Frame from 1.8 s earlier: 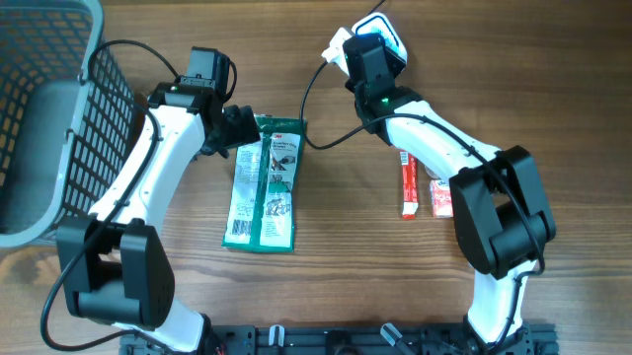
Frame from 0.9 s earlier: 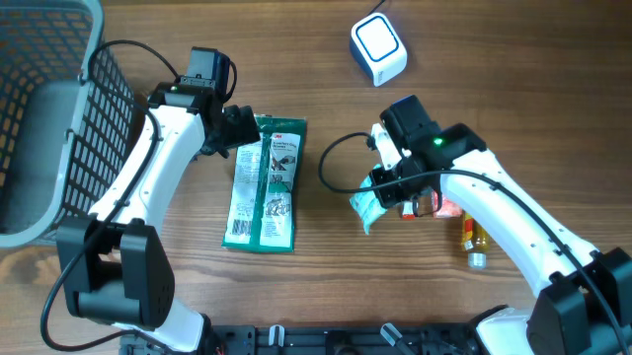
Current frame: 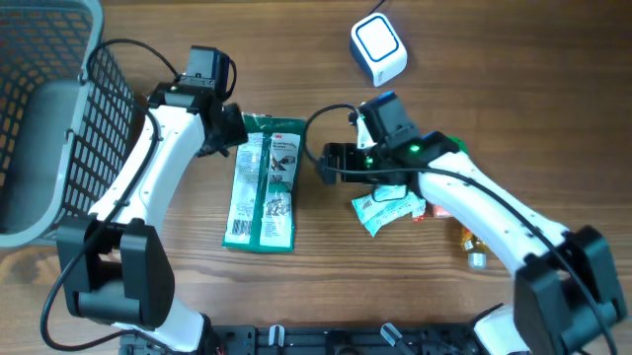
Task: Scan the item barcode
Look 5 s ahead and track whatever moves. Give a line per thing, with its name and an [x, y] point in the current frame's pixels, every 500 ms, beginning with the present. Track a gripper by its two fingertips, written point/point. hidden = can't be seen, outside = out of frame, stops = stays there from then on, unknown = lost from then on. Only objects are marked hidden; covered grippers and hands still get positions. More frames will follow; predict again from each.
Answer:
green 3M gloves package: [265, 183] [266, 184] [273, 187] [282, 189] [287, 190] [292, 192] [318, 147] [324, 76] [348, 38] [386, 32] [373, 74]
robot's left gripper: [215, 143]/[238, 135] [236, 189]/[236, 189] [242, 192]/[243, 192] [257, 197]/[257, 197] [241, 183]/[246, 182] [196, 179]/[237, 160] stops
robot's right gripper: [317, 169]/[358, 171] [297, 186]/[318, 187] [284, 198]/[304, 200] [279, 201]/[287, 202] [284, 204]/[285, 204] [284, 204]/[285, 204] [317, 181]/[318, 181] [351, 96]/[352, 95] [373, 15]/[373, 14] outside [361, 26]/[361, 26]

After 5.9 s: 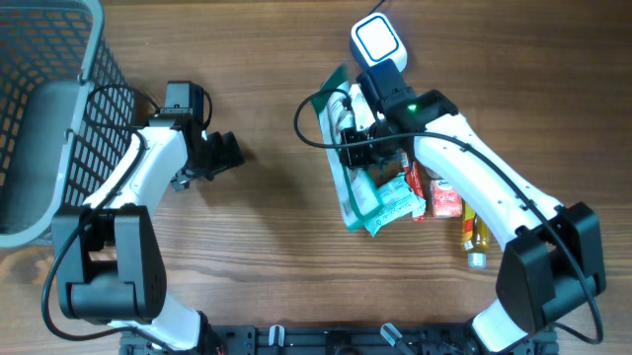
green 3M gloves package: [350, 150] [334, 169] [327, 177] stops
robot's left gripper: [195, 179]/[237, 160] [195, 179]/[237, 160] [195, 179]/[237, 160] [195, 179]/[237, 160] [195, 179]/[237, 160] [195, 179]/[237, 160] [195, 179]/[237, 160] [195, 179]/[237, 160] [195, 179]/[237, 160] [164, 137]/[214, 117] [115, 203]/[174, 192]
robot's right gripper: [340, 159]/[350, 157] [328, 117]/[374, 111] [331, 105]/[378, 98] [335, 103]/[382, 95] [519, 136]/[607, 120] [526, 194]/[610, 185] [468, 172]/[517, 171] [441, 186]/[494, 178] stops

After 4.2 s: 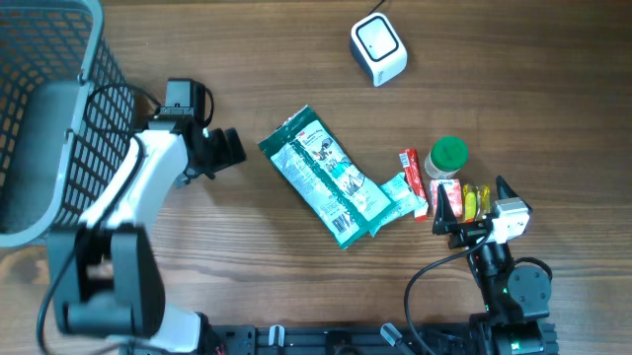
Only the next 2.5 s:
robot's left gripper: [197, 173]/[239, 155] [135, 148]/[191, 131] [121, 228]/[178, 221] [119, 175]/[177, 187] [168, 187]/[212, 180] [168, 189]/[219, 187]

